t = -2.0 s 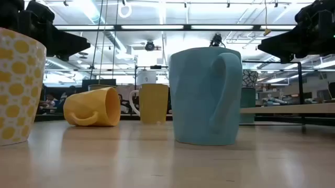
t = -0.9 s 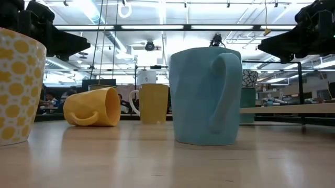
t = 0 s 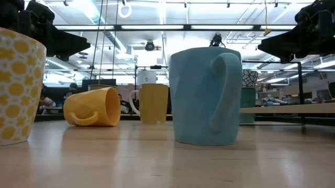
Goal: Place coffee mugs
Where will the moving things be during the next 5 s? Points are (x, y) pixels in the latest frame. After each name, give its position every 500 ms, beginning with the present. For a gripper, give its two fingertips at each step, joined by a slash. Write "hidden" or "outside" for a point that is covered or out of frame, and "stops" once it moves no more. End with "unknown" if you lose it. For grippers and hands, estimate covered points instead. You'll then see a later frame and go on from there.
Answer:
robot's right gripper: (260, 44)/(257, 48) (260, 43)/(257, 47) (265, 11)/(262, 18) (260, 6)/(260, 12) (251, 3)/(255, 6) (230, 29)/(234, 31) (235, 54)/(237, 55) (236, 65)/(238, 66) (238, 69)/(239, 69) (237, 77)/(237, 78) (237, 80)/(237, 80)

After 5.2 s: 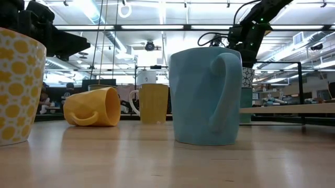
blue and white patterned mug: (242, 81) (244, 70) (249, 39) (298, 22) (315, 52) (311, 69) (307, 83) (304, 85) stops
robot's right gripper: (238, 80)/(238, 80) (239, 67)/(239, 67) (245, 37)/(245, 37) (289, 28)/(289, 29) (304, 55)/(303, 55) (308, 77)/(307, 78) (302, 78)/(302, 78) (299, 81)/(299, 80) stops

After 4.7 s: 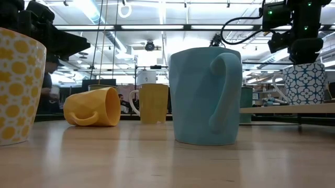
robot's left gripper: (91, 46)/(87, 42) (91, 46)/(87, 42) (91, 46)/(87, 42) (91, 46)/(87, 42) (91, 44)/(87, 39) (90, 14)/(85, 5) outside outside (53, 11)/outside (35, 22)/outside (21, 48)/(10, 33)
robot's right gripper: (300, 80)/(299, 80) (300, 81)/(299, 80) (301, 79)/(300, 79) (300, 49)/(299, 51) (264, 21)/(265, 26) (239, 16)/(240, 21) (233, 22)/(234, 27) stops

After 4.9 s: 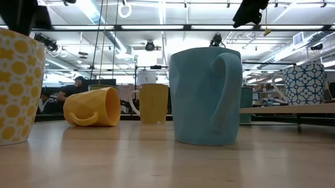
yellow floral patterned mug: (7, 86) (7, 86) (14, 85) (20, 84) (23, 65) (93, 23) hidden (222, 1) (234, 26) (246, 50) (248, 60)
robot's left gripper: (21, 40)/(11, 23) (15, 78)/(3, 71) (14, 82)/(8, 79) (36, 84)/(34, 82) (31, 73)/(30, 72) (75, 30)/(75, 27) outside outside (224, 31)/(225, 30) (236, 55)/(237, 54) (235, 61)/(236, 60)
robot's right gripper: (233, 21)/(234, 26) (233, 21)/(234, 26) (233, 21)/(234, 26) (237, 21)/(237, 26) (252, 9)/(251, 15) (255, 7)/(254, 13) (255, 7)/(254, 13) (258, 8)/(257, 14) (272, 11)/(270, 17) (274, 8)/(273, 15) (266, 10)/(265, 18)

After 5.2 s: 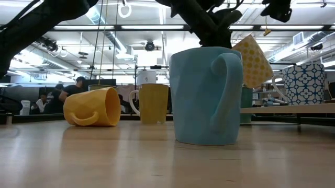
yellow floral patterned mug: (247, 62) (248, 72) (246, 73) (245, 80) (247, 83) (247, 84) (248, 83) (245, 81) (245, 81) (246, 82) (249, 84)
robot's left gripper: (234, 62)/(235, 61) (234, 69)/(236, 68) (232, 70)/(233, 70) (231, 77)/(233, 77) (234, 81)/(236, 81) (234, 81)/(239, 79) (235, 77)/(238, 76) (229, 76)/(231, 75) (229, 76)/(231, 75) (232, 73)/(236, 71) (238, 67)/(244, 64)
robot's right gripper: (262, 4)/(261, 14) (259, 10)/(258, 19) stops

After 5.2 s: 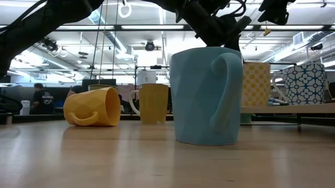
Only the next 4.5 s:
robot's left gripper: (238, 67)/(244, 64) (232, 55)/(237, 52) (221, 58)/(225, 55) (226, 74)/(236, 68) (233, 78)/(245, 73) (224, 78)/(235, 77) (225, 73)/(235, 72) (201, 47)/(206, 46) (163, 30)/(163, 27) (135, 45)/(135, 42)
robot's right gripper: (259, 11)/(259, 20) (260, 11)/(259, 20) (261, 12)/(260, 21) (261, 12)/(260, 21) (261, 12)/(260, 21) (261, 13)/(260, 22) (261, 13)/(260, 22) (262, 7)/(258, 17) (263, 21)/(256, 27) (263, 38)/(256, 42)

